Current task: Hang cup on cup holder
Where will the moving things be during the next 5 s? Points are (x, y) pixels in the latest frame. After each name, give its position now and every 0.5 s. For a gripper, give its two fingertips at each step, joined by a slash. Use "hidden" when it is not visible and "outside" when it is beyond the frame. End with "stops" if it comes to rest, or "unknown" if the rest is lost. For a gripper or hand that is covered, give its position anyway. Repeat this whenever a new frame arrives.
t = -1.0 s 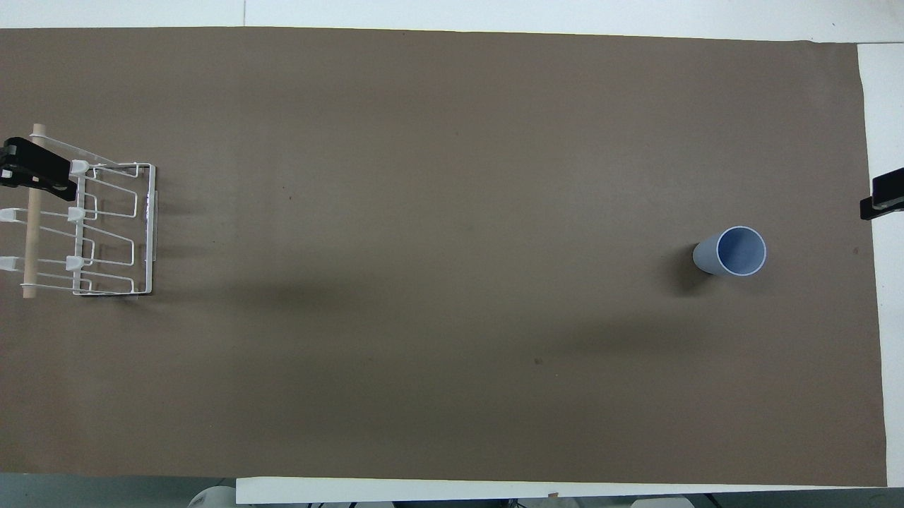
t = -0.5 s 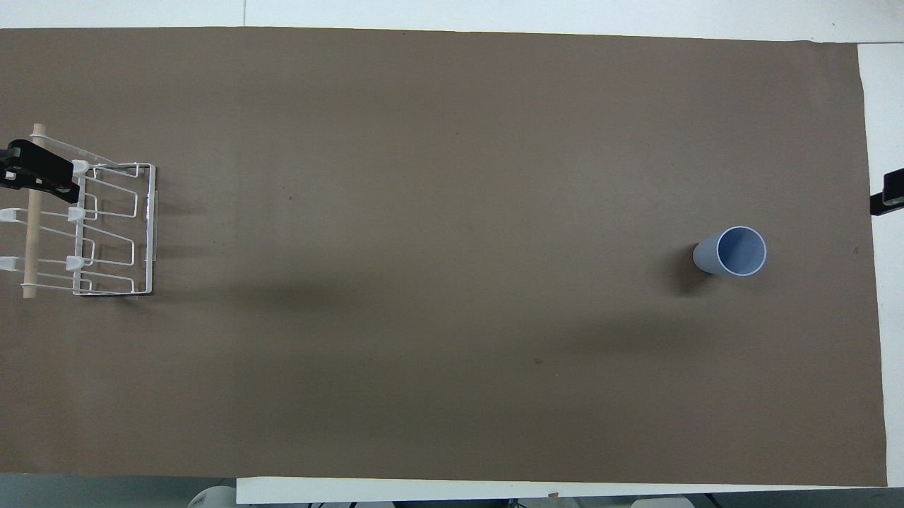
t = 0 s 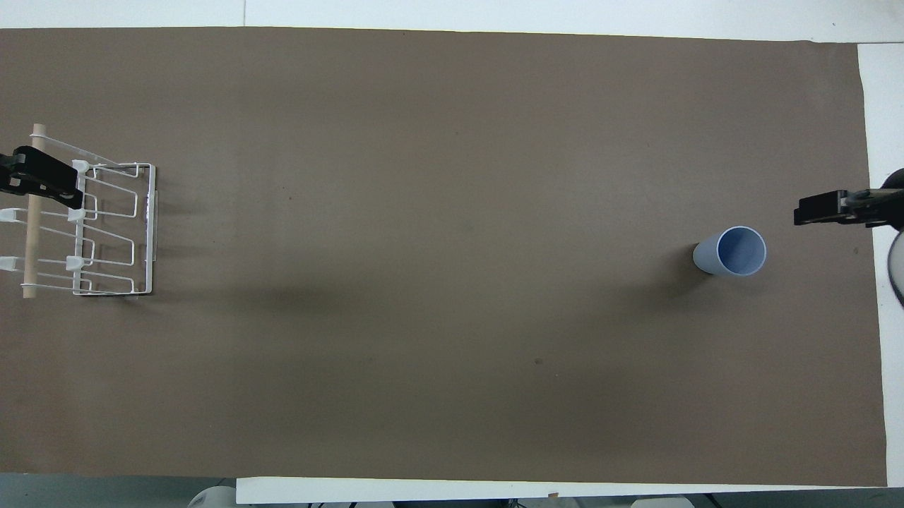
blue plastic cup: (730, 251) (730, 251) (730, 251) (728, 248) (640, 230) (461, 201) (362, 209) (367, 207) (365, 209) (312, 217) (182, 201)
robot's left gripper: (73, 200)/outside (74, 203)/outside (77, 207)/outside (80, 211)/(1, 216) (134, 208)/(67, 245) (271, 186)/(246, 258) (341, 184)/(337, 259) (351, 165)/(354, 237) (366, 175)/(366, 234) (312, 189)/(306, 244) (182, 182)/(163, 229)
robot's right gripper: (864, 220)/(796, 218) (813, 241)/(761, 247) (785, 242)/(740, 247) (759, 248)/(748, 249) (692, 221)/(689, 221) (478, 216)/(477, 214) (385, 228)/(383, 226) (381, 227)/(379, 225) (385, 224)/(383, 223) (413, 212)/(396, 196) (671, 148)/(622, 134)

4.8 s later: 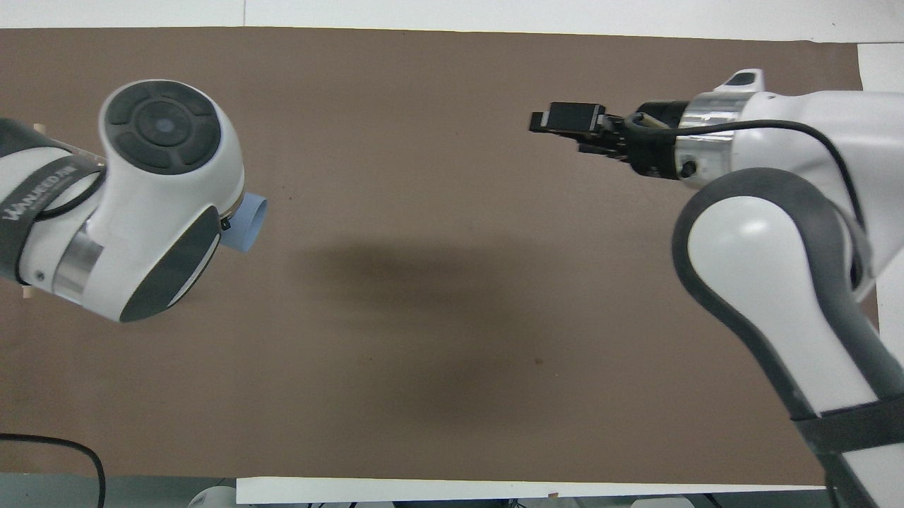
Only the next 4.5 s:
blue plastic cup: (232, 219) (81, 165) (64, 151) (48, 138) (79, 151) (100, 175) (105, 181) stops
robot's left gripper: (218, 187)/(204, 237) (90, 154)/(71, 203) (59, 130)/(46, 182) (37, 115)/(30, 167) (48, 114)/(40, 171) (27, 101)/(22, 166) (36, 143)/(1, 199) (152, 188)/(87, 221) (104, 209)/(28, 225) (87, 224)/(8, 217)
robot's right gripper: (579, 146)/(535, 128) (864, 205)/(790, 199) outside/(836, 207) outside/(836, 215) stops

